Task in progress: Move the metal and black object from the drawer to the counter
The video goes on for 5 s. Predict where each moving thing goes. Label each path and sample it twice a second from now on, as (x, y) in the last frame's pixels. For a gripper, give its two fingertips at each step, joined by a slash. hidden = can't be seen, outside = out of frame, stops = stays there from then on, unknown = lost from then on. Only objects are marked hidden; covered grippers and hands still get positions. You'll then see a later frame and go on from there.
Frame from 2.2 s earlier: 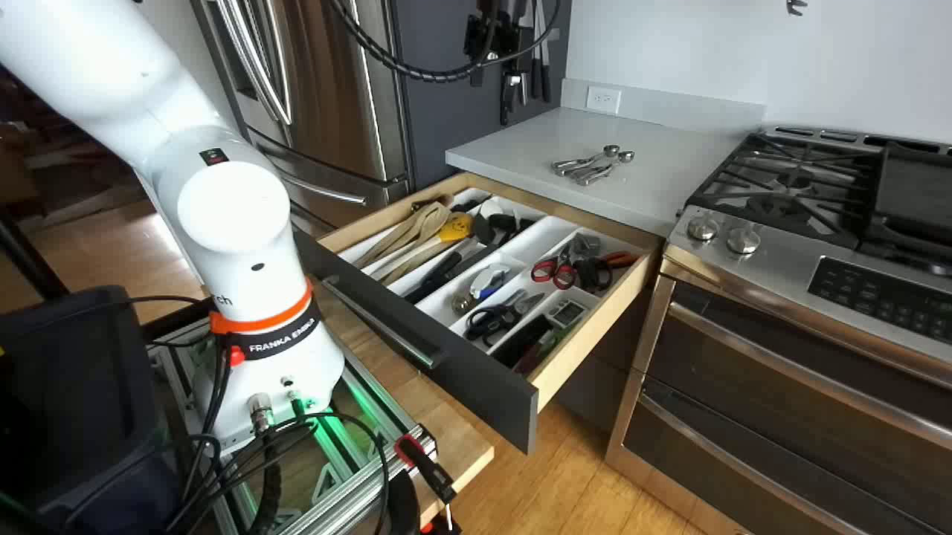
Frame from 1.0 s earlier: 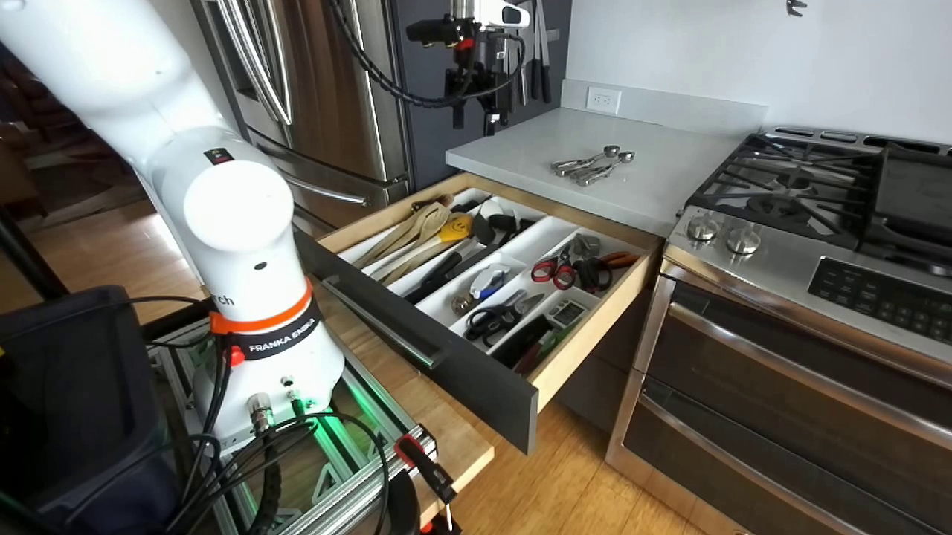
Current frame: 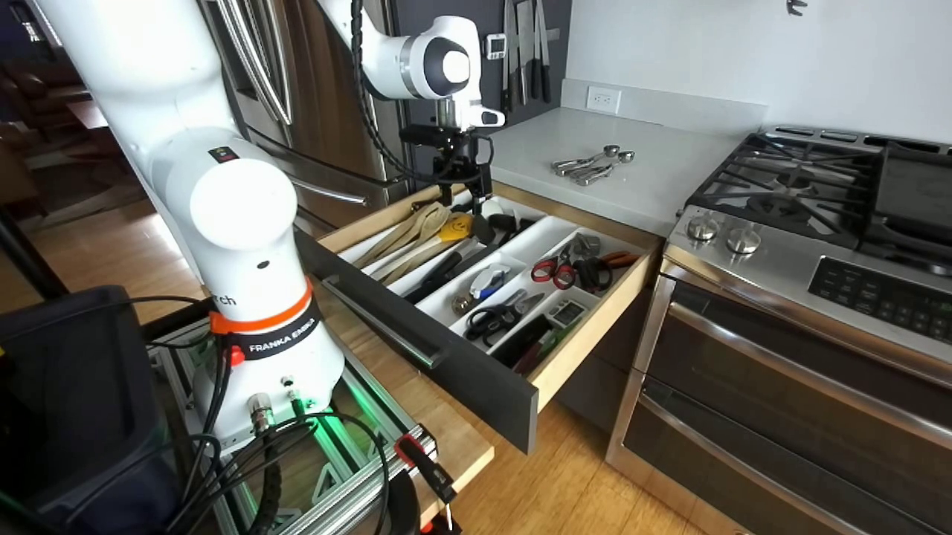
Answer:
metal spatula with black handle: (458, 254) (458, 254) (458, 254) (458, 254) (458, 254) (458, 254) (458, 253) (458, 249) (456, 236) (454, 208) (453, 186)
gripper: (477, 214)/(449, 206) (476, 220)/(449, 212) (478, 235)/(458, 226) (477, 243)/(463, 236) (474, 246)/(463, 240) (474, 251)/(467, 247) (471, 251)/(470, 250) (472, 247)/(471, 246) (473, 234)/(472, 233) (466, 201)/(465, 201) (463, 188)/(462, 187)

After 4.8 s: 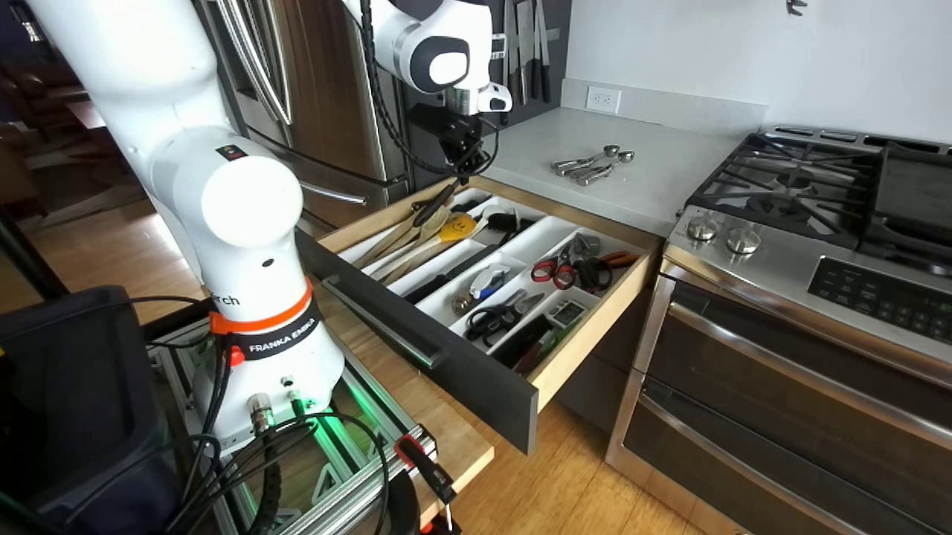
metal spatula with black handle: (451, 189) (464, 158) (482, 112) (507, 104) (523, 123) (528, 134) stops
gripper: (464, 184)/(463, 183) (468, 179)/(466, 178) (491, 106)/(490, 105) (518, 103)/(517, 101) (534, 125)/(534, 124) (539, 137)/(537, 131) (543, 145)/(540, 139) (548, 146)/(542, 136) (543, 130)/(537, 119) stops

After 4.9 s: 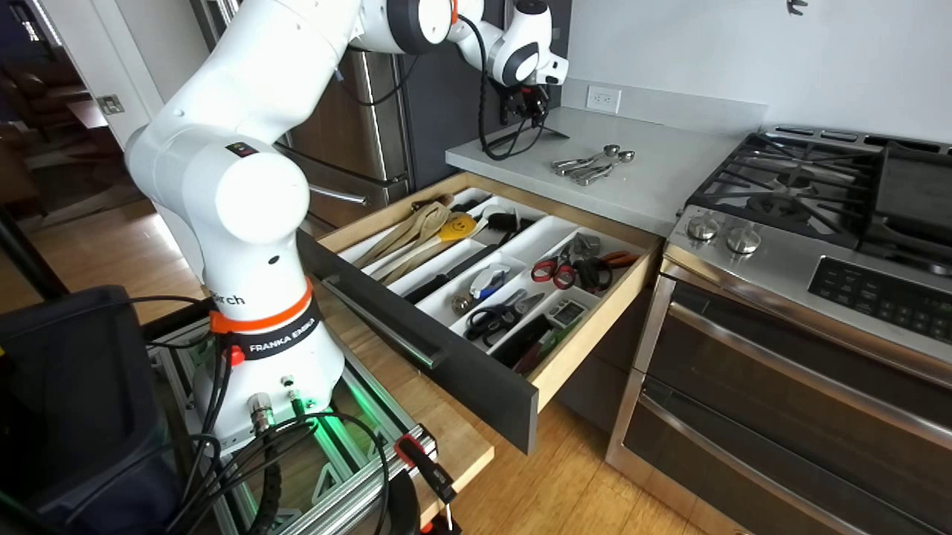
metal spatula with black handle: (525, 135) (525, 135) (525, 135) (529, 132) (541, 125) (550, 120) (558, 115) (563, 115) (562, 126) (560, 137) (560, 143)
gripper: (536, 126)/(529, 118) (537, 131)/(530, 122) (532, 131)/(527, 125) (530, 128)/(528, 125) (538, 119)/(537, 118) (554, 124)/(553, 124) (552, 119)/(551, 120) (563, 111)/(562, 112) (563, 124)/(562, 125) stops

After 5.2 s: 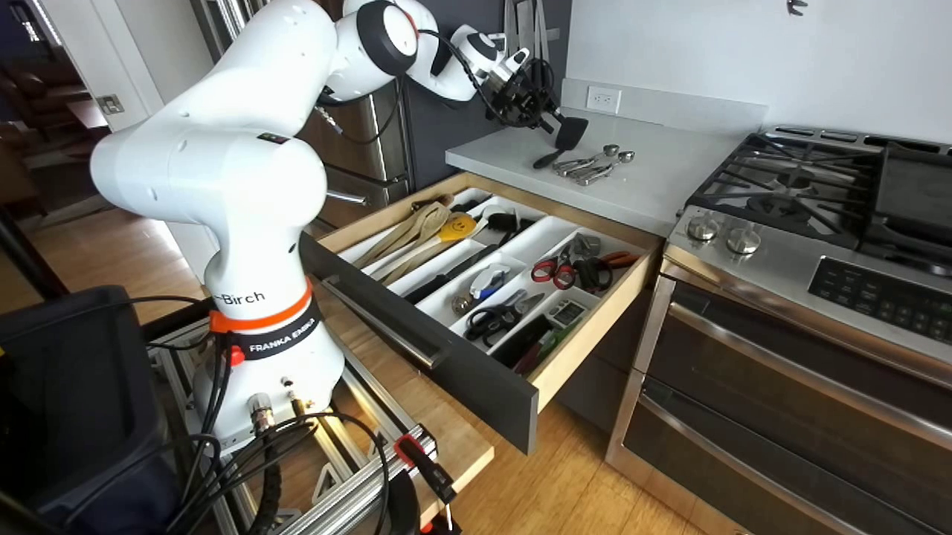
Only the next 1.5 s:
gripper: (564, 119)/(554, 129) (571, 94)/(547, 105) (566, 91)/(538, 93) (542, 77)/(514, 68)

